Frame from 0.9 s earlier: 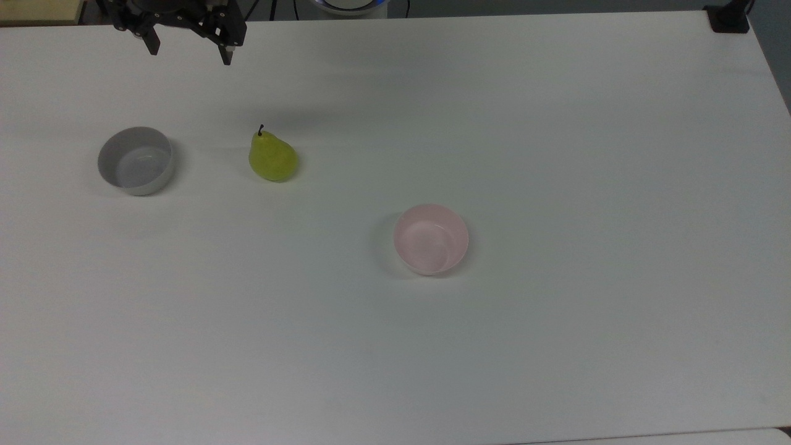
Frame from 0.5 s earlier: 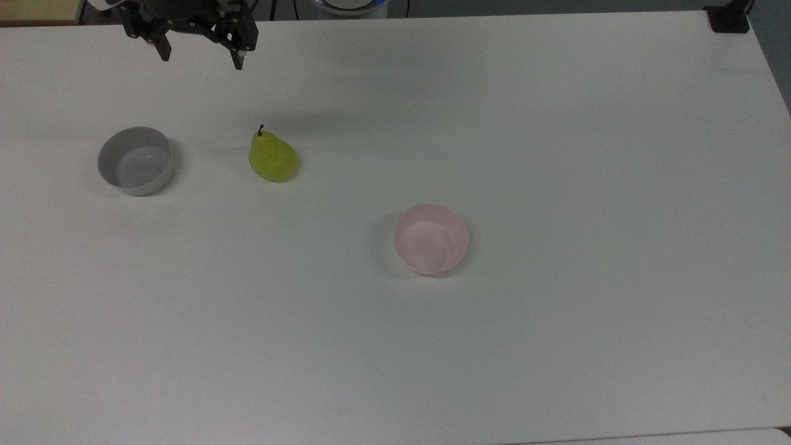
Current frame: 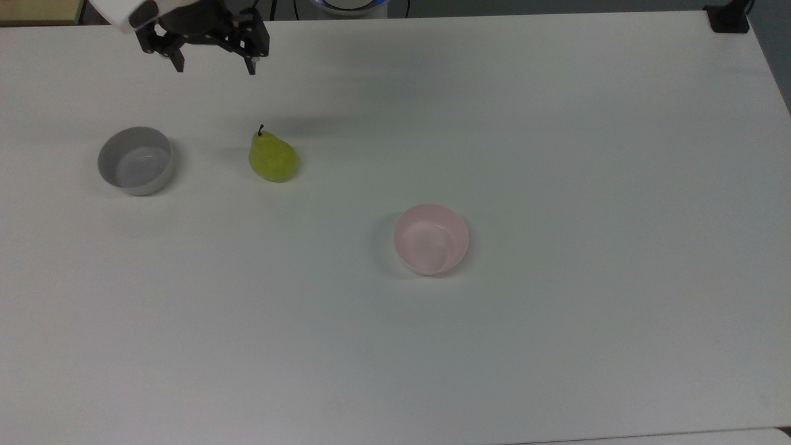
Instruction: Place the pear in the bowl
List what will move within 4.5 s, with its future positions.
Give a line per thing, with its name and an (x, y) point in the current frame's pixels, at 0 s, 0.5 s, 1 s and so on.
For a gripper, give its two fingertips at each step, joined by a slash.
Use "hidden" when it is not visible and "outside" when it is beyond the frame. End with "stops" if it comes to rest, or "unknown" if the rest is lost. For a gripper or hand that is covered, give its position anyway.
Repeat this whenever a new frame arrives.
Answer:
green pear: (273, 157) (273, 157) (273, 157) (273, 157) (264, 143) (287, 132) (386, 189) (437, 225) (431, 235) (431, 244)
black robot gripper: (180, 72)/(252, 74) (241, 123)/(304, 119) (245, 147)/(302, 143) (248, 158)/(299, 155) (237, 147)/(291, 144) (257, 135)/(318, 136) (356, 191)/(418, 193) (408, 226)/(465, 229) (404, 234)/(458, 236) (402, 236)/(462, 239)

